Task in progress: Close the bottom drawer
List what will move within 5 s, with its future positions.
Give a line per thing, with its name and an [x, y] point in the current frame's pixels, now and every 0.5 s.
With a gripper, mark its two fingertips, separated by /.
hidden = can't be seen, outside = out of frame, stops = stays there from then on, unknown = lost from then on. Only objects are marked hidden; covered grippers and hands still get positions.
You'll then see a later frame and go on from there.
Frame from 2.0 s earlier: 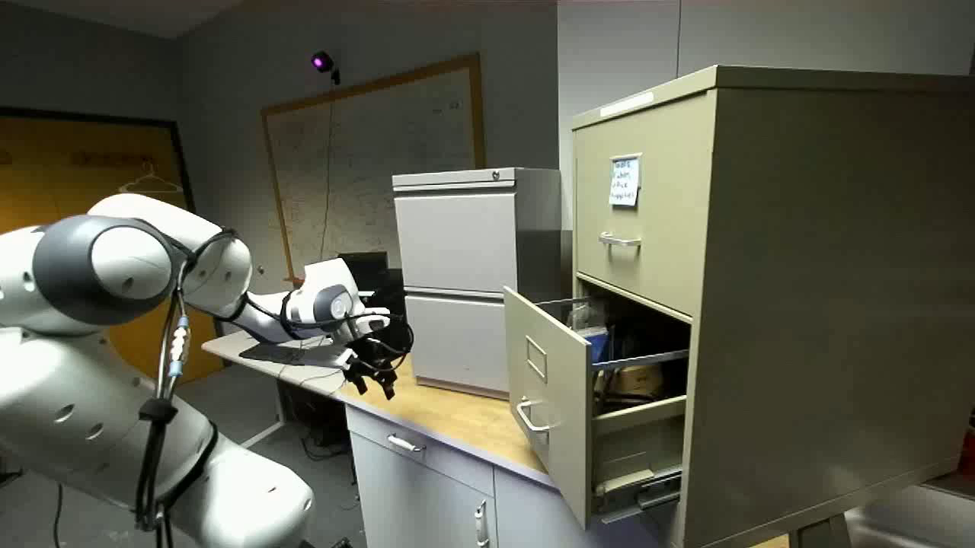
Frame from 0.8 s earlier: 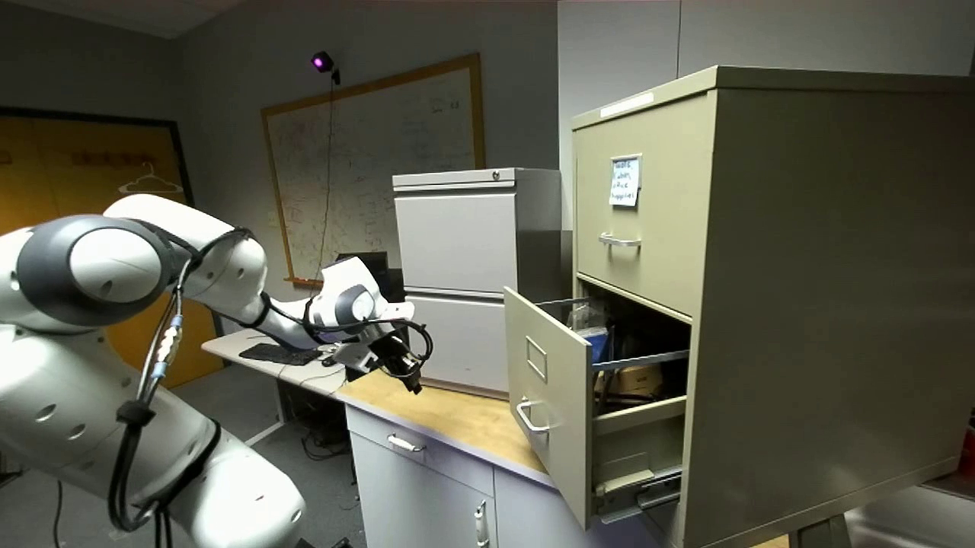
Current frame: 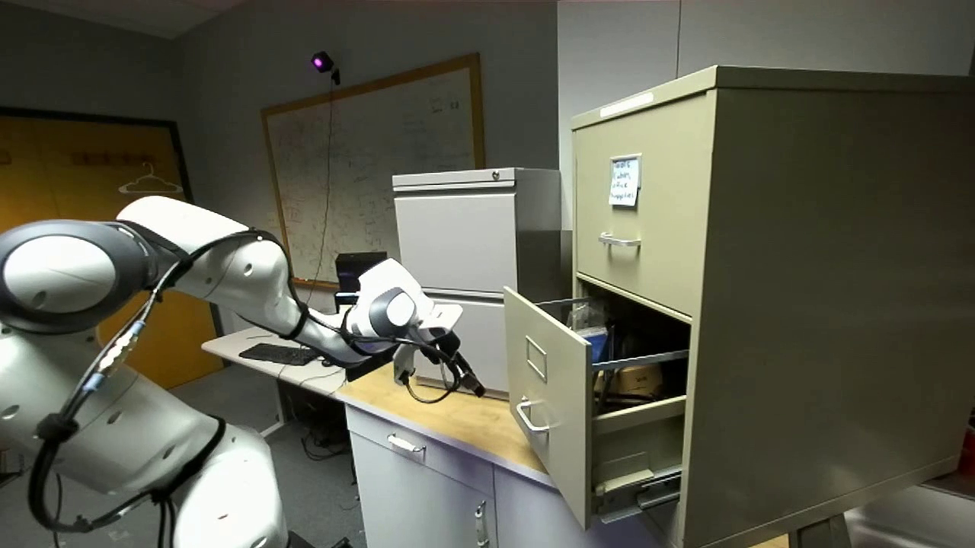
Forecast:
beige filing cabinet drawer: [588, 402] [588, 402] [593, 400] [601, 397] [605, 395] stops
gripper: [484, 395]/[484, 395] [508, 389]/[508, 389] [518, 385]/[518, 384] [533, 388]/[533, 388] [544, 403]/[544, 402] [539, 398]/[540, 397] [507, 362]/[507, 361] [511, 372]/[511, 372] [522, 356]/[522, 356] [542, 365]/[542, 364] [550, 380]/[550, 380]

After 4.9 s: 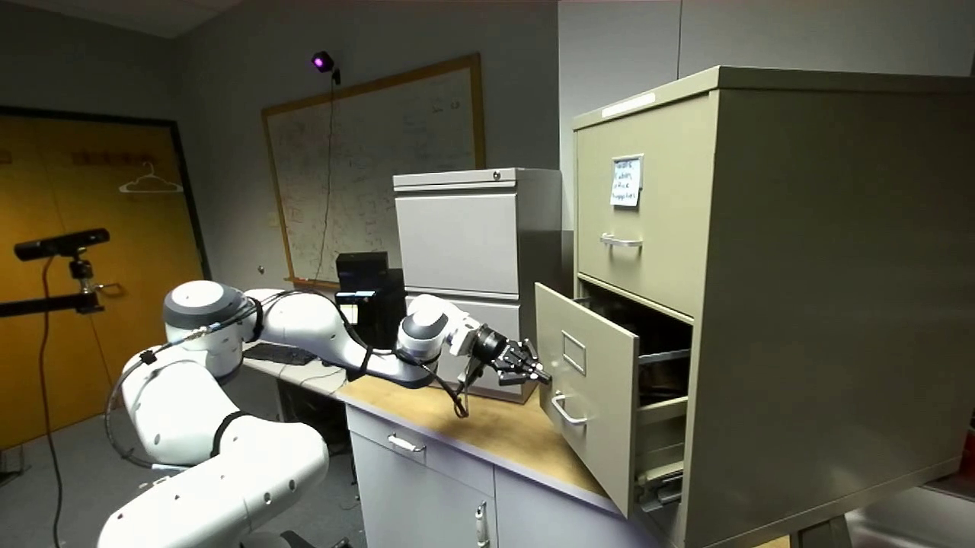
gripper: [550, 380]/[550, 379] [549, 377]/[549, 376] [547, 368]/[547, 368] [539, 317]/[539, 316] [538, 298]/[538, 297] [539, 316]/[539, 315] [561, 313]/[561, 313] [544, 306]/[544, 306] [529, 321]/[529, 320] [556, 363]/[556, 363] [566, 368]/[566, 368]

